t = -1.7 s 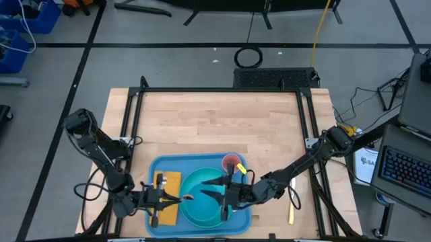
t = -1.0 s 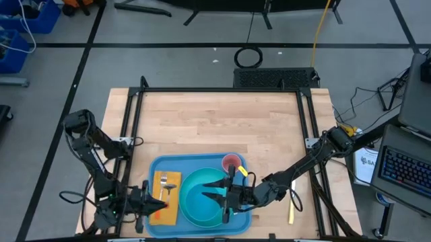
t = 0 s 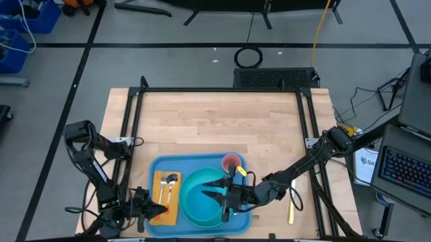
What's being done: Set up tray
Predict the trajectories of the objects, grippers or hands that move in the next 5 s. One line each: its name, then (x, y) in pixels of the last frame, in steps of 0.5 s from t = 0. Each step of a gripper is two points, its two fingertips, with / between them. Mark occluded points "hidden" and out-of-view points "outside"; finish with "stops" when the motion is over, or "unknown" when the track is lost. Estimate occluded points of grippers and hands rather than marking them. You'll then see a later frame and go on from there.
spoon with orange handle: (170, 194) (169, 193) (169, 193) (170, 194) (172, 194) (173, 195) (174, 195) (175, 194) (176, 193) (177, 191) (175, 187)
robot's right gripper: (201, 191)/(202, 185) (200, 190)/(201, 184) (195, 182)/(194, 177) (192, 173)/(190, 163) (189, 177)/(188, 167) (181, 181)/(180, 171) (181, 179)/(180, 170) (181, 178)/(180, 170) (181, 175)/(181, 174) (180, 170)/(180, 170) (179, 161)/(179, 161)

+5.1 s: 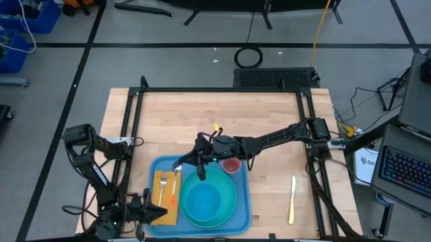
spoon with orange handle: (174, 186) (171, 192) (169, 194) (167, 195) stops
robot's left gripper: (163, 214)/(163, 215) (157, 221)/(157, 221) (146, 210)/(146, 211) (141, 200)/(141, 201) (143, 192)/(143, 193) stops
robot's right gripper: (179, 160)/(179, 160) (177, 165)/(177, 165) (168, 172)/(168, 172) (169, 170)/(169, 170) (170, 170)/(170, 170) (167, 175)/(167, 175) (170, 172)/(170, 172) stops

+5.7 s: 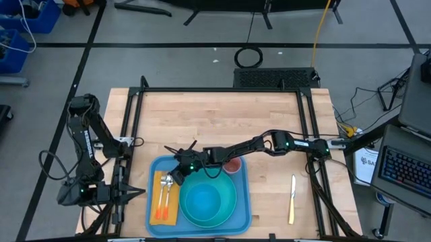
robot's right gripper: (170, 174)/(171, 173) (169, 173)/(171, 171) (165, 173)/(167, 170) (159, 177)/(160, 173) (166, 167)/(166, 162) (197, 156)/(198, 151) (233, 157)/(236, 154) (249, 173)/(251, 171) (267, 187)/(269, 186) (285, 195)/(286, 195) (289, 198)/(295, 196)

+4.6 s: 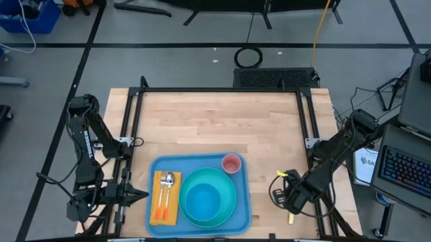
knife with pale yellow handle: (292, 200) (292, 200) (292, 200) (291, 201) (291, 201) (284, 199) (277, 196) (270, 193) (260, 192) (251, 192) (243, 192)
robot's left gripper: (149, 195)/(149, 195) (153, 195)/(153, 196) (154, 195)/(154, 196) (154, 195)/(154, 196) (154, 195)/(154, 196) (154, 195)/(154, 196) (155, 194)/(155, 194) (159, 195)/(158, 196) (159, 195)/(159, 195) (161, 193)/(161, 193) (168, 195)/(168, 196)
robot's right gripper: (289, 196)/(290, 196) (288, 198)/(296, 196) (289, 201)/(297, 200) (288, 202)/(296, 201) (290, 202)/(293, 202) (286, 199)/(287, 199) (278, 197)/(278, 197) (269, 195)/(270, 194) (260, 194)/(260, 194) (252, 195)/(253, 194) (243, 197)/(243, 196)

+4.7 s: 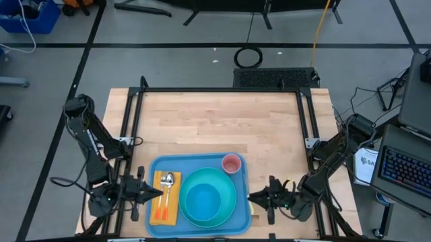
knife with pale yellow handle: (248, 193) (239, 192) (232, 194) (229, 200) (232, 206) (226, 202) (220, 199) (216, 195) (214, 190) (211, 186) (209, 185)
robot's left gripper: (164, 193)/(164, 194) (171, 193)/(171, 193) (177, 191)/(177, 192) (181, 201)/(180, 202) (188, 210)/(188, 211) (199, 204)/(194, 212) (205, 200)/(200, 209) (207, 197)/(202, 206) (209, 193)/(204, 201) stops
robot's right gripper: (248, 197)/(248, 197) (238, 195)/(238, 194) (231, 195)/(231, 194) (228, 202)/(228, 201) (229, 209)/(229, 208) (220, 211)/(220, 210) (216, 208)/(215, 206) (213, 201)/(212, 199) (210, 194)/(210, 193) (208, 187)/(207, 185) (207, 187)/(207, 186)

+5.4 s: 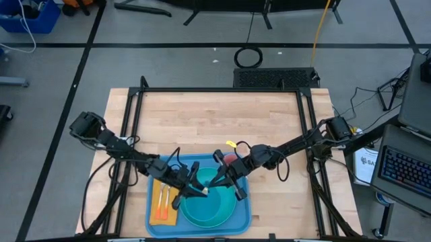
knife with pale yellow handle: (207, 187) (205, 190) (205, 188) (201, 186) (197, 185) (193, 184) (196, 181) (197, 179) (198, 179) (198, 180) (197, 186)
robot's left gripper: (209, 193)/(207, 196) (207, 197)/(206, 199) (205, 195)/(204, 197) (197, 196)/(197, 199) (191, 189)/(192, 192) (193, 188)/(193, 191) (195, 186)/(195, 188) (196, 185)/(196, 187) (196, 185)/(197, 187) (196, 185)/(197, 188) (194, 193)/(194, 197)
robot's right gripper: (207, 187)/(207, 186) (207, 187)/(207, 187) (206, 190)/(206, 190) (204, 187)/(204, 187) (203, 181)/(203, 180) (203, 179)/(202, 168) (202, 174)/(202, 161) (203, 173)/(201, 162) (202, 170)/(202, 166) (201, 167)/(201, 167) (203, 175)/(203, 175)

